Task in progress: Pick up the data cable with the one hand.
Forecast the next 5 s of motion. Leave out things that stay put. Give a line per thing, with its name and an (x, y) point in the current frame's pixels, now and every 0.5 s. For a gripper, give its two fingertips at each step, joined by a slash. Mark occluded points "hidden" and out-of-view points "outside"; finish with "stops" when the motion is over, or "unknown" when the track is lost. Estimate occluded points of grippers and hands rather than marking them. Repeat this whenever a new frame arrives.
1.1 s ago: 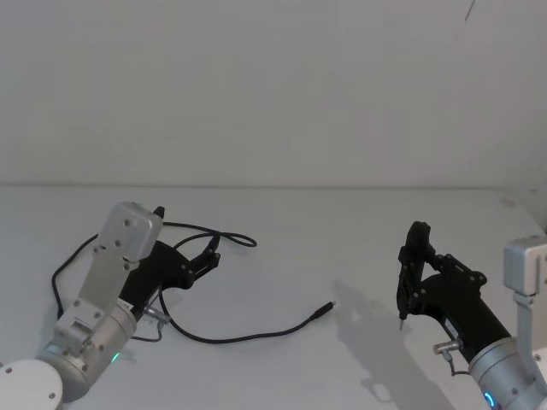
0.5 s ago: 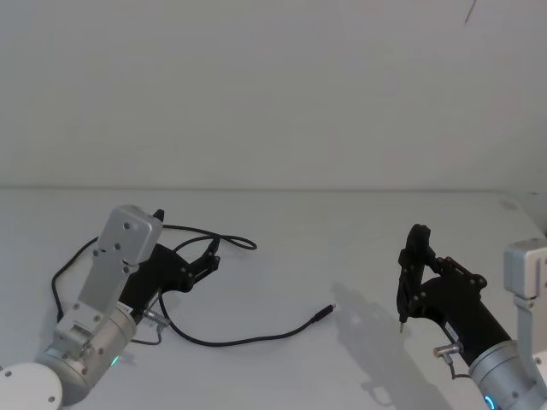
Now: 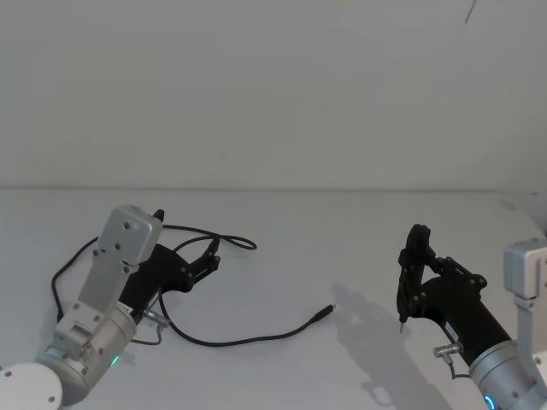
black data cable: (175, 280) (175, 280) (175, 280) (175, 280) (175, 280) (175, 280) (174, 279) (172, 275) (170, 271) (168, 269) (176, 269)
black test pen: (411, 272) (411, 272) (411, 272) (411, 272) (411, 272) (411, 272) (411, 271) (411, 270) (411, 269) (414, 262) (431, 219)
robot's left gripper: (164, 209)/(218, 238) (178, 210)/(229, 242) (208, 225)/(252, 265) (235, 261)/(267, 309) (245, 291)/(269, 338) (252, 293)/(276, 336) (252, 298)/(276, 339) (256, 305)/(273, 335) (259, 315)/(265, 325) (259, 319)/(261, 322) (272, 311)/(274, 315)
robot's right gripper: (406, 250)/(422, 245) (406, 250)/(422, 245) (406, 249)/(422, 245) (406, 249)/(422, 245) (406, 249)/(422, 245) (406, 250)/(422, 245) (406, 250)/(422, 245) (406, 250)/(422, 245) (406, 250)/(422, 245) (406, 249)/(423, 245) (429, 198)/(446, 194)

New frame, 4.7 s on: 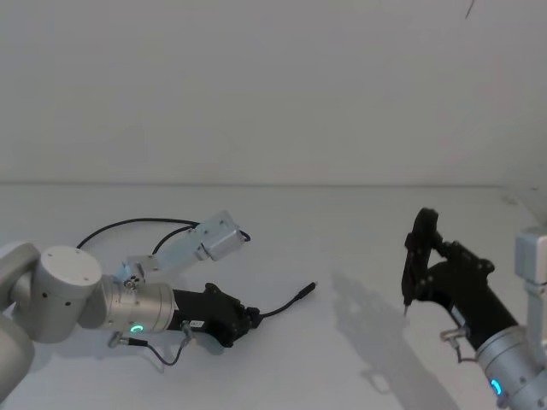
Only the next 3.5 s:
black data cable: (168, 269) (180, 269) (187, 267) stops
black test pen: (417, 256) (441, 195) (442, 172) (427, 178) (413, 183) (403, 191) (399, 196) (397, 200)
robot's left gripper: (261, 317)/(263, 321) (281, 307)/(282, 311) (292, 303)/(293, 307) (295, 301)/(296, 305) stops
robot's right gripper: (414, 235)/(430, 231) (439, 170)/(457, 167) (443, 144)/(459, 142) (430, 151)/(446, 151) (415, 155)/(430, 155) (404, 163)/(418, 163) (400, 168)/(414, 168) (397, 173)/(412, 173)

